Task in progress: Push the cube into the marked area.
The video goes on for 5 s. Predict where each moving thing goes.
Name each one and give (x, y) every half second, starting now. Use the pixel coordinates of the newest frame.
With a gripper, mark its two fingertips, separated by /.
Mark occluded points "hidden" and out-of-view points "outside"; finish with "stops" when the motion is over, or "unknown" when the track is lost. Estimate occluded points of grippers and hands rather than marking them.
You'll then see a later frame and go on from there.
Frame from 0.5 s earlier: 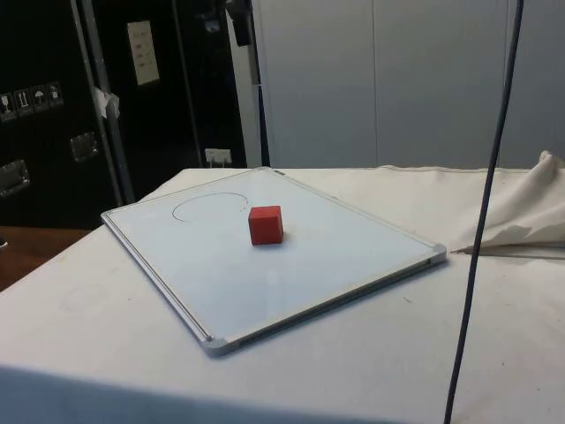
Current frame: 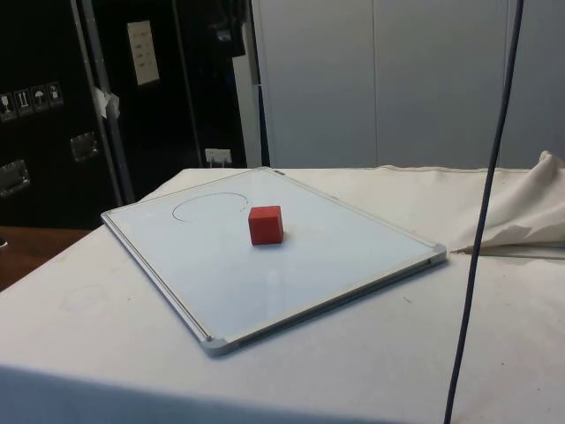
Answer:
red cube: (266, 225) (266, 225) (266, 225) (266, 225) (266, 225) (266, 225) (266, 225) (266, 225) (265, 224) (254, 220) (243, 216)
robot gripper: (237, 56)/(240, 55) (245, 82)/(248, 81) (253, 108)/(256, 107) (260, 134)/(264, 132) (264, 168)/(267, 166) (268, 200)/(270, 197) (272, 224)/(275, 221) (274, 242)/(276, 238) (271, 232)/(274, 229) (263, 230)/(266, 227) (256, 229)/(259, 226)

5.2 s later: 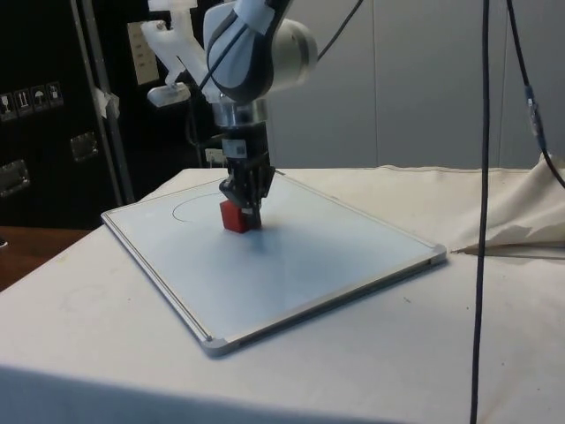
red cube: (239, 215) (236, 213) (232, 211) (227, 209) (220, 206) (216, 203) (211, 200) (205, 199) stops
robot gripper: (252, 228)/(256, 225) (246, 225)/(250, 223) (240, 222)/(244, 221) (233, 218)/(238, 216) (224, 215)/(230, 213) (221, 207)/(225, 205) (213, 197)/(218, 195) (201, 189)/(205, 188) (193, 180)/(197, 180) (187, 172)/(192, 171) (184, 167)/(189, 166)

